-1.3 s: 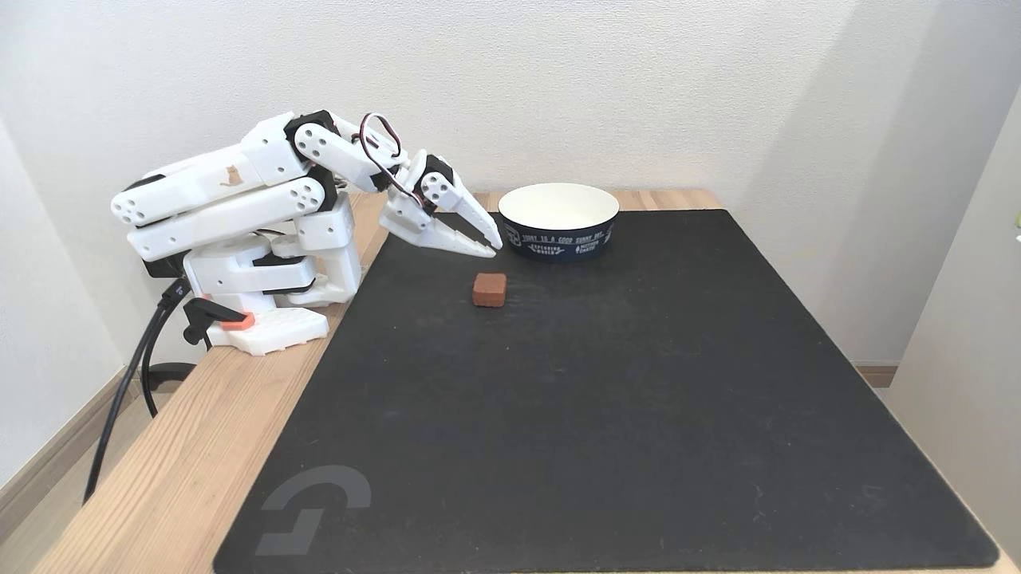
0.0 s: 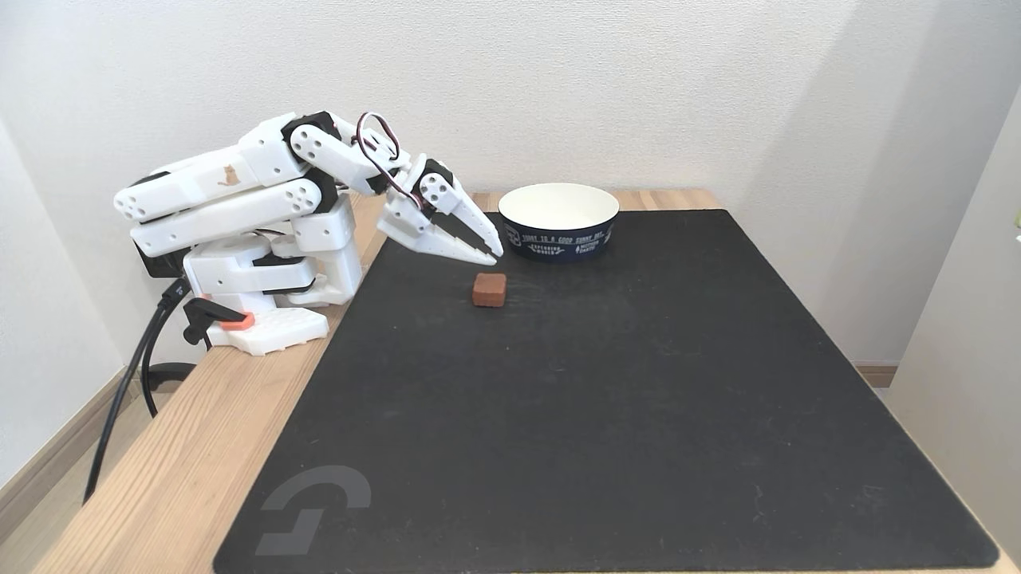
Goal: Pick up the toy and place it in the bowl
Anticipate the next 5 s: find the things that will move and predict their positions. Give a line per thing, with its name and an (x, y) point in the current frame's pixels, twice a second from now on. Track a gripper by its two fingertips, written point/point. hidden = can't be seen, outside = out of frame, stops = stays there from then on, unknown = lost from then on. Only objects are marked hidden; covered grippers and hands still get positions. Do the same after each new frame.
brown cube: (490, 290) (490, 290) (490, 290) (490, 290) (490, 290) (490, 290) (513, 246) (536, 202) (590, 220) (577, 231) (574, 233)
white robot gripper: (495, 262)/(501, 254) (495, 262)/(524, 225) (478, 259)/(530, 214) (450, 284)/(517, 262) (453, 292)/(523, 285) (461, 297)/(528, 298) (492, 255)/(543, 248) (524, 214)/(559, 198) (547, 203)/(581, 155) (519, 241)/(531, 225) (497, 256)/(504, 248)

